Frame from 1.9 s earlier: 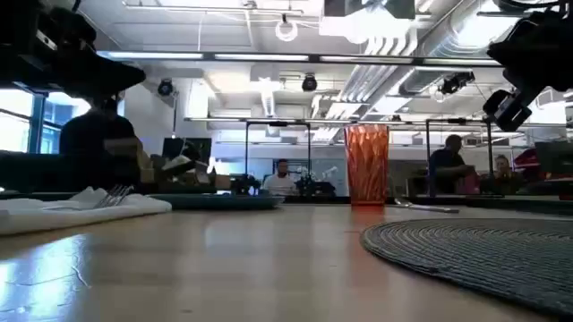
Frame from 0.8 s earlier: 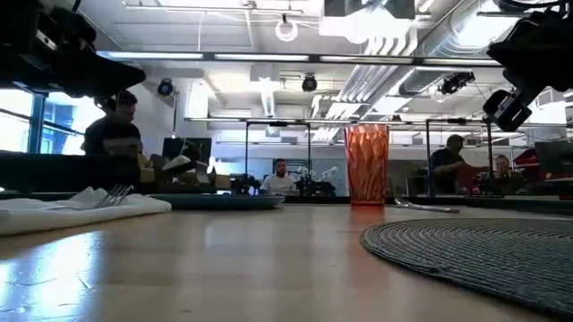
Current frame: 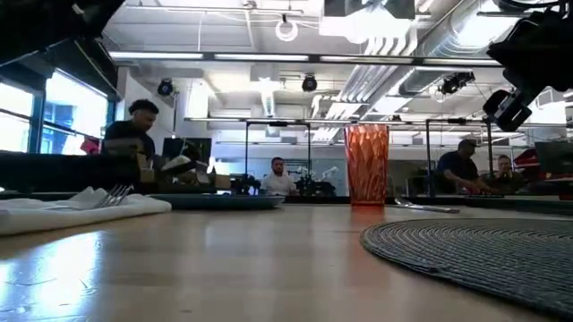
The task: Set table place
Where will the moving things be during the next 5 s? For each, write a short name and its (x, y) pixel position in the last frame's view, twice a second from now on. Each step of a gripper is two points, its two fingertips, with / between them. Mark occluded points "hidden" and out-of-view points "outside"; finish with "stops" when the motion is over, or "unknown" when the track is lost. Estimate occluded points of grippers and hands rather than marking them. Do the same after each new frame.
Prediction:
silver fork: (94, 201) (94, 201) (94, 201) (94, 200) (95, 200) (95, 200) (98, 201) (101, 201) (103, 201) (102, 201) (107, 185)
white cloth napkin: (73, 210) (73, 210) (73, 210) (72, 210) (73, 210) (73, 210) (77, 210) (81, 210) (84, 210) (84, 210) (92, 206)
left gripper: outside (152, 47)/(148, 46) (56, 161)/(94, 163) (56, 201)/(90, 193) (58, 210)/(88, 200) (66, 210)/(86, 203) (69, 209)/(85, 204) (71, 208)/(83, 203) (72, 208)/(82, 205) (72, 209)/(81, 206) (80, 196)/(89, 193)

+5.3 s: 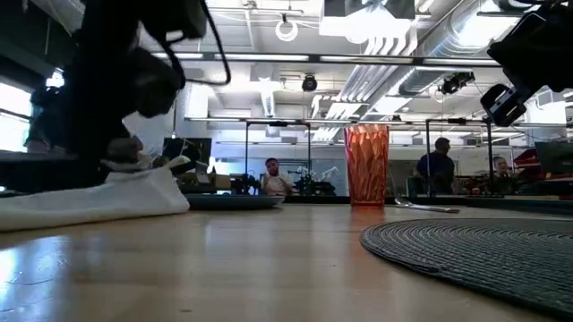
silver fork: (115, 162) (210, 85) (258, 55) (260, 55) (255, 53) (285, 75) (420, 157) (472, 186) (477, 199) (479, 185) (476, 176)
white cloth napkin: (103, 199) (86, 209) stops
left gripper: (91, 177)/(102, 174) (235, 84)/(240, 79) (265, 59)/(270, 55) (264, 61)/(271, 55) (269, 52)/(276, 46) (272, 44)/(275, 42) (271, 35)/(262, 53) (276, 23)/(265, 45) (286, 11)/(272, 35) (288, 5)/(274, 30) (287, 2)/(274, 27)
right gripper: (488, 48)/(490, 53) (451, 42)/(451, 47) (435, 35)/(434, 52) (316, 1)/(328, 30) (300, 16)/(307, 34) (313, 47)/(318, 52) (418, 119)/(419, 116) (451, 164)/(446, 161) (440, 192)/(435, 190) (441, 180)/(437, 178) (444, 171)/(440, 169)

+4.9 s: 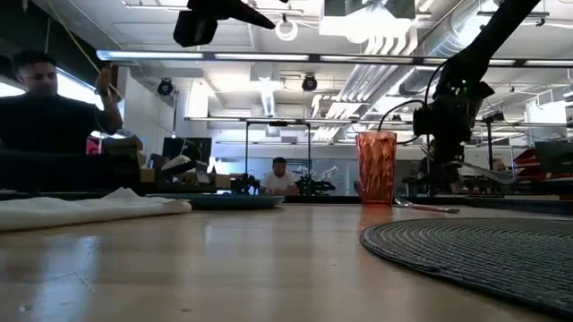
silver fork: (479, 171) (468, 196) (476, 204) stops
white cloth napkin: (86, 209) (86, 209) (86, 209) (86, 209) (86, 209) (87, 209) (89, 208) (89, 209) (100, 185) (204, 129) (259, 95)
left gripper: (287, 2)/(274, 27) (284, 3)/(270, 28) (255, 14)/(238, 40) (58, 165)/(97, 159) (112, 193)/(136, 191) (134, 199)/(143, 199) (141, 191)/(149, 191) (132, 198)/(136, 196) (152, 138)/(158, 137) outside outside
right gripper: (445, 166)/(441, 165) (443, 187)/(437, 185) (447, 194)/(435, 191) (427, 89)/(423, 83) (424, 55)/(427, 64) (407, 53)/(413, 63) (395, 65)/(399, 77) (392, 63)/(397, 75) (391, 60)/(397, 72) (380, 42)/(384, 55) (367, 30)/(368, 45)

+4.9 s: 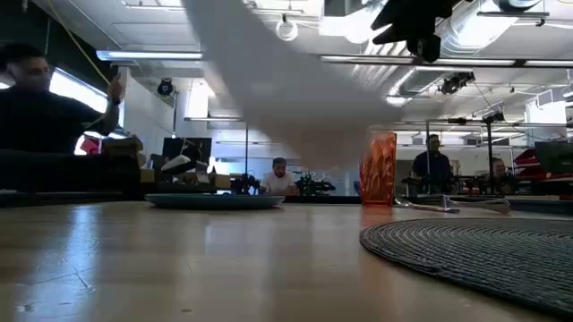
white cloth napkin: (286, 85) (150, 134) (219, 121) (77, 67) (136, 112) (148, 212) (148, 235) (157, 235) (170, 219) (215, 224) (212, 229)
right gripper: (372, 28)/(373, 42) (347, 40)/(348, 57) (345, 89)/(349, 111) (329, 90)/(333, 114) (329, 87)/(332, 106) (256, 117)/(263, 140) (145, 150)/(156, 165) (170, 202)/(181, 202) (235, 167)/(244, 164) (338, 183)/(329, 179) (332, 177)/(309, 153)

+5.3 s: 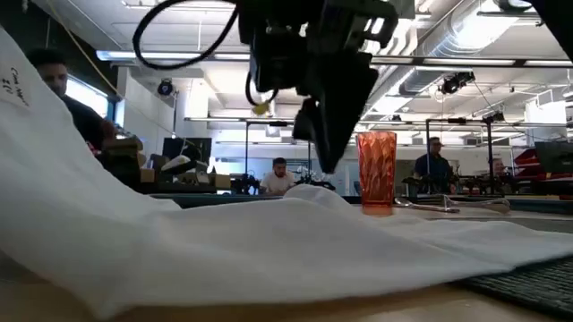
white cloth napkin: (210, 233) (206, 231) (210, 224) (210, 225) (254, 155) (309, 67) (287, 104) (264, 141) (245, 166) (245, 151) (263, 133)
left gripper: outside outside outside outside outside (167, 11)/(170, 8) (138, 22)/(139, 19) (110, 33)/(107, 30) (91, 34)/(86, 31) (107, 2)/(103, 0) outside
right gripper: (328, 174)/(296, 137) (300, 190)/(276, 157) (389, 181)/(303, 161) (383, 196)/(355, 174) (389, 112)/(378, 98) (397, 2)/(394, 0) (406, 62)/(392, 58) (414, 122)/(389, 117) (412, 174)/(385, 168) (377, 186)/(374, 178) (373, 160)/(370, 156)

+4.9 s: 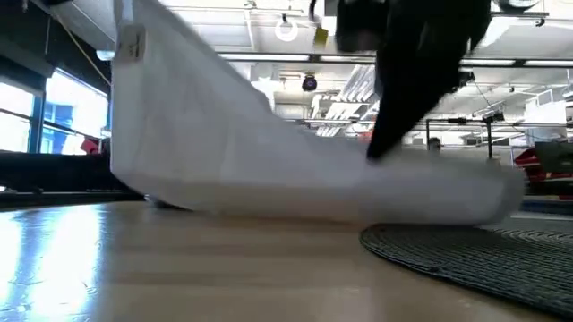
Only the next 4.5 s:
white cloth napkin: (260, 148) (208, 115) (116, 131) (118, 127) (130, 124) (190, 106) (256, 95) (244, 96) (205, 102) (134, 143)
right gripper: (373, 160)/(370, 156) outside outside (227, 38)/(241, 63) (204, 81)/(220, 90) (242, 130)/(248, 123) outside (333, 10)/(337, 6) outside (371, 67)/(367, 61)

